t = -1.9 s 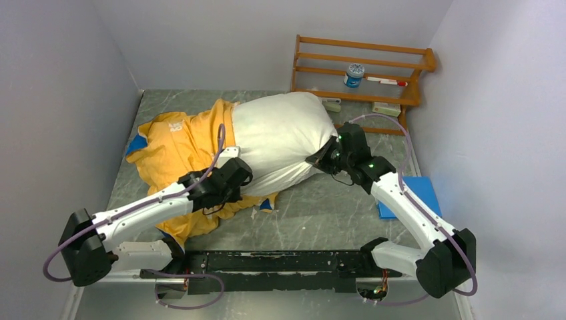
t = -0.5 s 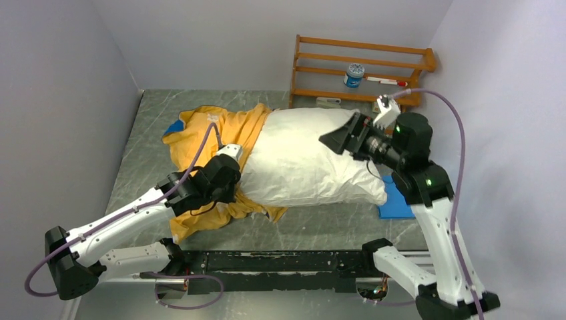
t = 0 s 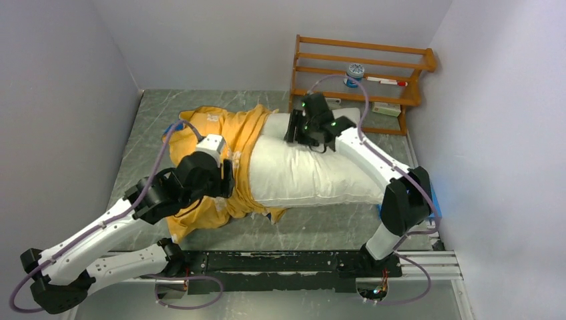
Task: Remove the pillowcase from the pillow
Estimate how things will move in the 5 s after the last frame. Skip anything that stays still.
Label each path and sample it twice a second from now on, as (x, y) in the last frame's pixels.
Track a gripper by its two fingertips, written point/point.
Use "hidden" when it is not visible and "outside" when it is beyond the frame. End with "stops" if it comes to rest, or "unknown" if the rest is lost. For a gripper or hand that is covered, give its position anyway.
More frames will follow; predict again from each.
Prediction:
white pillow: (294, 159) (285, 168) (285, 170) (283, 171) (284, 179) (285, 188) (285, 191) (284, 191) (281, 185) (271, 161) (270, 149)
yellow pillowcase: (214, 168) (218, 177) (212, 176) (212, 180) (213, 185) (216, 192) (217, 194) (209, 196) (202, 191) (199, 156) (197, 154)
robot's left gripper: (216, 177)/(235, 181) (232, 126)/(257, 131) (219, 129)/(219, 129) (223, 133)/(223, 133) (227, 149)/(227, 149) (214, 111)/(239, 120) (257, 141)/(268, 147) (221, 139)/(221, 139) (216, 136)/(217, 136) (226, 90)/(246, 90) (192, 109)/(219, 110)
robot's right gripper: (286, 140)/(300, 142) (286, 169)/(294, 172) (287, 168)/(294, 171) (275, 151)/(295, 153) (282, 125)/(301, 129) (291, 165)/(296, 167) (292, 165)/(297, 168) (291, 164)/(294, 166) (284, 152)/(300, 157) (286, 169)/(308, 167) (290, 183)/(316, 186)

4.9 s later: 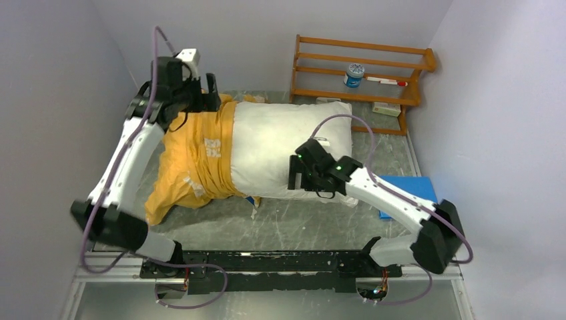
white pillow: (270, 149) (271, 149) (273, 144) (279, 140) (285, 146) (287, 147) (287, 145) (285, 142) (288, 150) (289, 153) (291, 157)
yellow pillowcase: (197, 155) (198, 153) (203, 149) (213, 148) (223, 160) (221, 161) (218, 159) (214, 154) (217, 165) (219, 170) (220, 172)
robot's left gripper: (196, 102)/(222, 102) (190, 165)/(215, 165) (203, 173)/(204, 173) (196, 165)/(196, 165) (188, 153)/(209, 153) (241, 173)/(260, 180) (254, 183)/(264, 184) (226, 181)/(227, 181) (222, 158)/(249, 164) (231, 119)/(252, 123) (243, 125)/(243, 125)
robot's right gripper: (290, 184)/(316, 186) (287, 180)/(313, 185) (307, 168)/(308, 168) (328, 157)/(328, 158) (334, 165)/(334, 165) (331, 167)/(331, 167) (332, 166)/(332, 166) (334, 159)/(334, 159) (338, 174)/(339, 175) (334, 190)/(335, 190) (319, 151)/(335, 155)

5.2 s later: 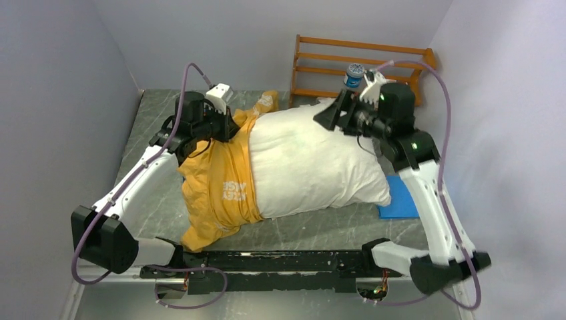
white pillow: (294, 164) (295, 166) (295, 165) (294, 164) (293, 163) (293, 162) (294, 163) (293, 160) (290, 161) (290, 162) (283, 162)
yellow pillowcase: (221, 172) (219, 177) (218, 174) (218, 171) (210, 167) (209, 166) (217, 168) (203, 163) (211, 165) (213, 167) (207, 164)
robot's left gripper: (241, 130)/(242, 130) (224, 132)/(225, 132) (179, 126)/(205, 123) (180, 174)/(195, 160) (172, 157)/(172, 157) (149, 175)/(162, 164) (200, 178)/(202, 176) (131, 162)/(131, 162) (153, 175)/(177, 161) (203, 174)/(203, 173) (139, 158)/(139, 158)
robot's right gripper: (315, 117)/(333, 121) (298, 132)/(305, 135) (301, 127)/(307, 131) (303, 124)/(310, 128) (306, 123)/(312, 127) (308, 121)/(315, 125) stops

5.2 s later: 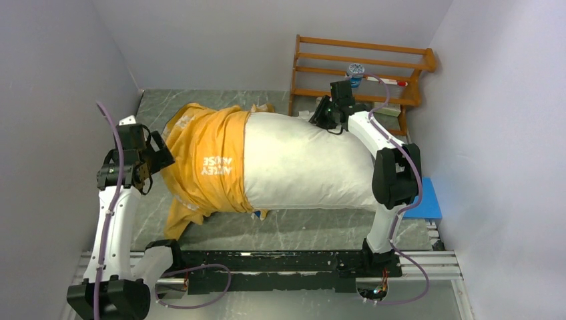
white pillow: (279, 162) (281, 163) (278, 163) (279, 161) (279, 161) (281, 160) (289, 153) (303, 157) (301, 151) (299, 147) (298, 144)
yellow pillowcase: (204, 163) (205, 166) (199, 165) (198, 165) (198, 165) (201, 167) (218, 174) (236, 176) (238, 173) (236, 168) (229, 160)
robot's left gripper: (142, 170)/(167, 158) (192, 169)/(206, 162) (159, 160)/(159, 160) (172, 172)/(182, 166) (176, 170)/(191, 162) (179, 172)/(195, 162) (186, 171)/(198, 163) (190, 174)/(207, 164) (192, 171)/(213, 168) (210, 195)/(225, 200) (199, 187)/(199, 187)
robot's right gripper: (311, 123)/(317, 127) (310, 124)/(317, 128) (316, 123)/(322, 126) (341, 119)/(364, 131) (364, 175)/(384, 196) (327, 197)/(341, 216) (345, 172)/(345, 173) (378, 160)/(378, 160) (372, 146)/(373, 147) (369, 140)/(369, 141) (367, 139)/(367, 139)

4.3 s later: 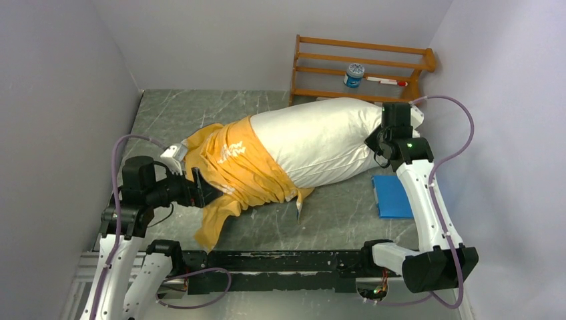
white pillow: (300, 148) (299, 145) (299, 144) (301, 146) (301, 146) (299, 144) (297, 147) (296, 152) (295, 160) (297, 170) (303, 179)
yellow pillowcase: (239, 171) (232, 163) (227, 161) (228, 167) (231, 169) (228, 163) (223, 167) (218, 175) (221, 180) (220, 184) (221, 187)
robot's left gripper: (204, 188)/(222, 192) (218, 203)/(218, 203) (150, 178)/(150, 178) (154, 166)/(181, 161) (213, 184)/(226, 188) (201, 181)/(202, 181) (162, 172)/(162, 172) (124, 167)/(147, 159) (205, 169)/(224, 169) (222, 192)/(226, 192) (195, 171)/(218, 173)
robot's right gripper: (370, 141)/(371, 141) (369, 139)/(369, 140) (370, 136)/(371, 136) (373, 137)/(373, 138) (372, 137)/(372, 137) (369, 137)/(369, 137) (369, 136)/(370, 136) (373, 138)/(373, 138) (364, 142)/(379, 154) (309, 114)/(327, 121) (290, 146)/(299, 147)

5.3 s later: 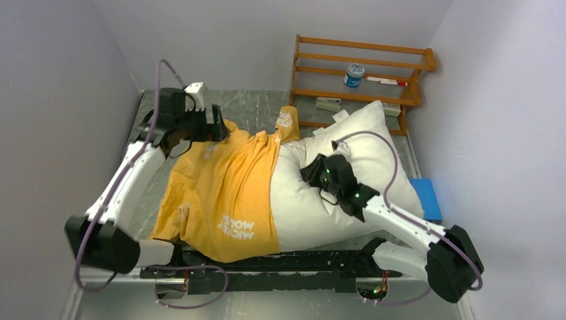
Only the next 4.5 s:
white pillow: (310, 188) (310, 188) (308, 188) (306, 188) (301, 189) (297, 189) (293, 185) (288, 179) stops
yellow pillowcase: (222, 191) (222, 191) (218, 190) (216, 192) (213, 198) (210, 198) (209, 186) (205, 176) (206, 179) (202, 179)
robot's left gripper: (207, 133)/(230, 134) (229, 125)/(229, 125) (151, 132)/(153, 131) (192, 124)/(212, 120) (218, 138)/(218, 138) (193, 149)/(194, 149) (207, 120)/(208, 120) (211, 114)/(212, 114) (192, 118)/(193, 118) (195, 117)/(196, 117)
robot's right gripper: (301, 174)/(306, 175) (300, 174)/(304, 176) (298, 172)/(303, 174) (300, 171)/(304, 174) (298, 171)/(303, 173) (290, 170)/(294, 173) (282, 153)/(305, 148) (272, 145)/(273, 145) (318, 133)/(318, 133) (281, 132)/(300, 122)

